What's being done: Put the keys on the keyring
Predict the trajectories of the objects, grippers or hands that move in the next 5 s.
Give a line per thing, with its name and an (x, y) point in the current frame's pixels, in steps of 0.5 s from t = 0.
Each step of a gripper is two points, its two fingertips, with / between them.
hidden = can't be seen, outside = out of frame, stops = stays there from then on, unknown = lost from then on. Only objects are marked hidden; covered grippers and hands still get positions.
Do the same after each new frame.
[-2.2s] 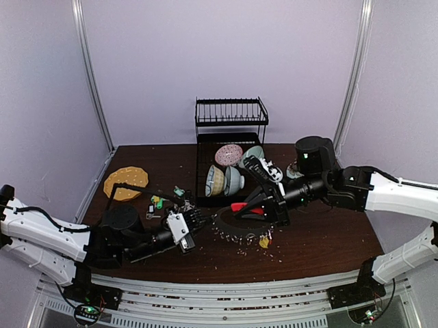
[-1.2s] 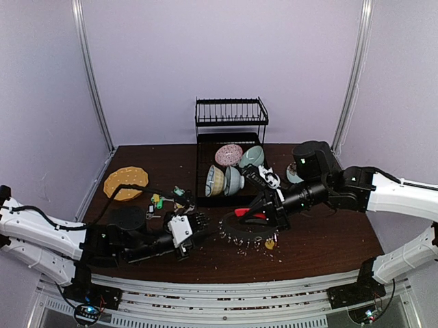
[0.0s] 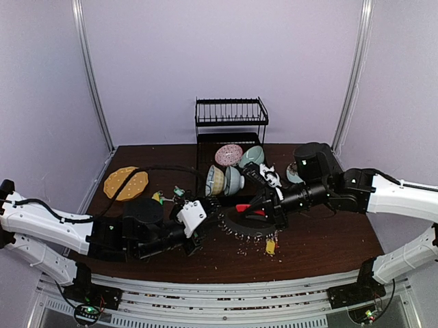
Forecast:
large keyring with red handle: (249, 224) (249, 223) (249, 224) (249, 231) (249, 234) (249, 234) (248, 232) (244, 233) (227, 237) (217, 241) (221, 242)
left gripper: (221, 216)/(220, 219) (221, 215)/(221, 217) (218, 215)/(218, 217) (219, 222)/(219, 224) (220, 223)/(220, 225) (223, 227)/(222, 230) (218, 226)/(218, 228) (217, 225)/(217, 227) (223, 221)/(223, 224) stops
right gripper: (242, 213)/(243, 217) (242, 213)/(243, 216) (242, 213)/(243, 217) (241, 220)/(242, 224) (241, 224)/(242, 228) (241, 225)/(242, 228) (240, 223)/(242, 226) (240, 218)/(240, 226) (235, 208)/(234, 219) (228, 216)/(228, 223) (225, 221)/(226, 226)

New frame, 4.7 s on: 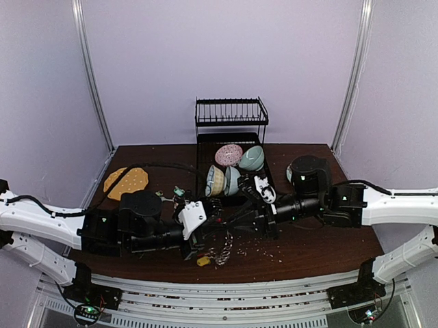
large keyring with red handle: (218, 242) (223, 241) (215, 243) (227, 252) (252, 245) (264, 243) (265, 248) (242, 212) (235, 205) (237, 211) (238, 208)
left gripper: (223, 223)/(223, 226) (223, 223)/(223, 226) (221, 224)/(221, 229) (210, 220)/(216, 239) (200, 215)/(208, 235) (195, 211)/(206, 227) (197, 208)/(208, 221) (210, 193)/(218, 204) (218, 177)/(225, 186) (228, 173)/(233, 180) (232, 171)/(237, 180)
right gripper: (225, 221)/(226, 226) (225, 221)/(225, 226) (226, 223)/(228, 226) (237, 227)/(238, 230) (254, 224)/(256, 227) (273, 222)/(275, 225) (277, 220)/(278, 223) (249, 189)/(250, 193) (238, 176)/(239, 180) stops

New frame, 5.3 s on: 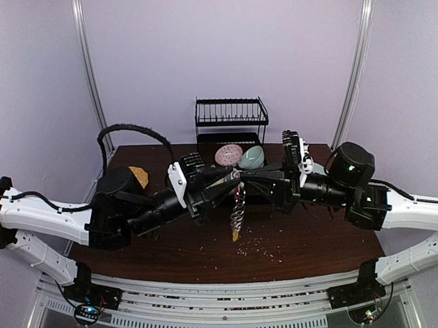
large keyring with red handle: (238, 204) (244, 205) (250, 206) (256, 207) (255, 207) (251, 211) (248, 221) (251, 216) (252, 229) (252, 236) (250, 238)
silver key with black tag: hidden hidden hidden (151, 213) (155, 217) (175, 213) (205, 212) (227, 222) (233, 225) (235, 222) (236, 223)
left gripper: (233, 169)/(238, 181) (206, 182)/(210, 193) (180, 194)/(182, 205) (153, 207)/(154, 216) (154, 214)/(155, 219) (175, 206)/(175, 209) (206, 200)/(206, 203) (232, 210)/(232, 213) (237, 213)/(237, 216) stops
right gripper: (240, 174)/(240, 178) (246, 178)/(247, 183) (252, 183)/(253, 187) (259, 188)/(259, 191) (258, 189)/(259, 193) (256, 195)/(256, 198) (253, 199)/(253, 201) (254, 193)/(254, 195) (257, 205)/(257, 208) (258, 210)/(258, 213) (254, 212)/(255, 215)

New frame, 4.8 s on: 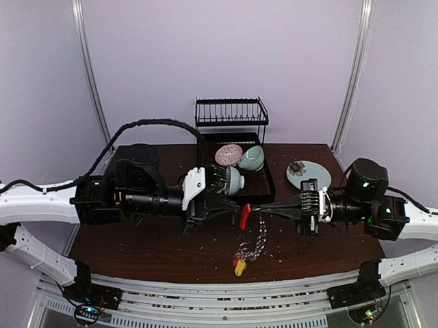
large keyring with red handle: (252, 235) (247, 242) (244, 246) (243, 249) (246, 245) (242, 245) (241, 234) (240, 222) (239, 217) stops
silver key with black tag: (234, 217) (239, 230) (240, 235) (240, 234) (239, 236) (236, 230) (236, 219) (236, 207) (236, 202) stops
left gripper: (239, 206)/(239, 208) (238, 218)/(238, 221) (239, 223)/(239, 226) (242, 222)/(242, 226) (241, 223)/(241, 226) (242, 221)/(242, 224) (237, 213)/(240, 223) (232, 205)/(238, 222) (231, 197)/(237, 215) (234, 190)/(237, 202) (236, 185)/(237, 192)
right gripper: (257, 207)/(257, 210) (250, 219)/(251, 222) (247, 224)/(248, 227) (246, 223)/(247, 227) (244, 223)/(246, 226) (244, 218)/(246, 220) (242, 205)/(244, 208) (240, 192)/(241, 196) (239, 187)/(240, 191) stops

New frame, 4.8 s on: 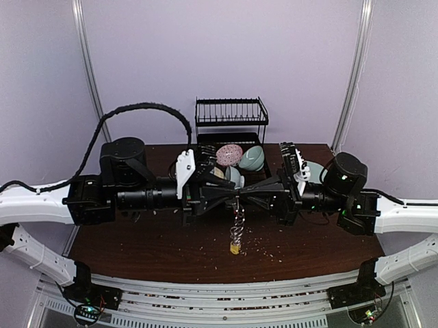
large keyring with red handle: (237, 220) (235, 218) (227, 209) (227, 211) (227, 215) (227, 214) (226, 211) (223, 211) (226, 212) (236, 209) (234, 207)
silver key with black tag: (234, 203) (233, 203) (227, 204) (226, 205) (225, 206) (224, 206) (221, 195) (218, 188) (223, 195) (228, 193) (228, 194)
left gripper: (235, 184)/(237, 193) (237, 187)/(237, 191) (233, 193)/(233, 195) (232, 194)/(232, 196) (230, 194)/(230, 197) (229, 194)/(229, 196) (218, 186)/(223, 199) (213, 178)/(221, 195) (221, 186)/(223, 192) (227, 185)/(228, 191) (219, 173)/(223, 188)
right gripper: (239, 190)/(240, 193) (239, 189)/(240, 193) (237, 177)/(236, 191) (233, 184)/(233, 194) (230, 190)/(231, 197) (229, 192)/(230, 198) (228, 186)/(229, 191) (227, 181)/(228, 185) (227, 183)/(227, 187) (231, 174)/(232, 178) (232, 179)/(232, 183)

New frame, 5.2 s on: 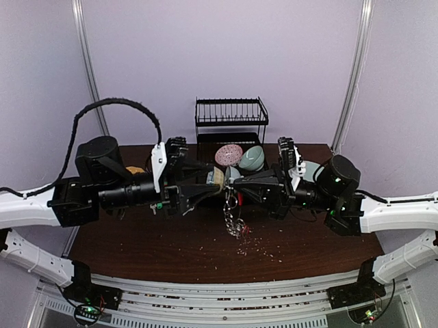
large keyring with red handle: (233, 207) (227, 206) (224, 210) (224, 201) (221, 205) (223, 212) (223, 207) (224, 208) (229, 202) (232, 200) (229, 198)
silver key with black tag: (228, 195) (229, 196) (225, 193) (223, 198) (223, 198) (223, 198) (224, 191) (227, 187) (229, 186) (229, 187) (229, 180)
left gripper: (214, 167)/(221, 187) (230, 184)/(230, 187) (228, 179)/(228, 182) (224, 189)/(224, 191) (225, 189)/(225, 191) (224, 189)/(225, 194) (219, 179)/(223, 197) (220, 176)/(225, 194) (224, 176)/(228, 189) (229, 177)/(229, 183) (231, 177)/(231, 182)
right gripper: (232, 182)/(233, 185) (233, 185)/(233, 189) (235, 174)/(233, 185) (228, 179)/(226, 188) (225, 185)/(226, 191) (227, 187)/(228, 192) (229, 182)/(229, 187) (232, 176)/(233, 180) (233, 174)/(233, 178) (232, 174)/(233, 178) (233, 167)/(234, 172)

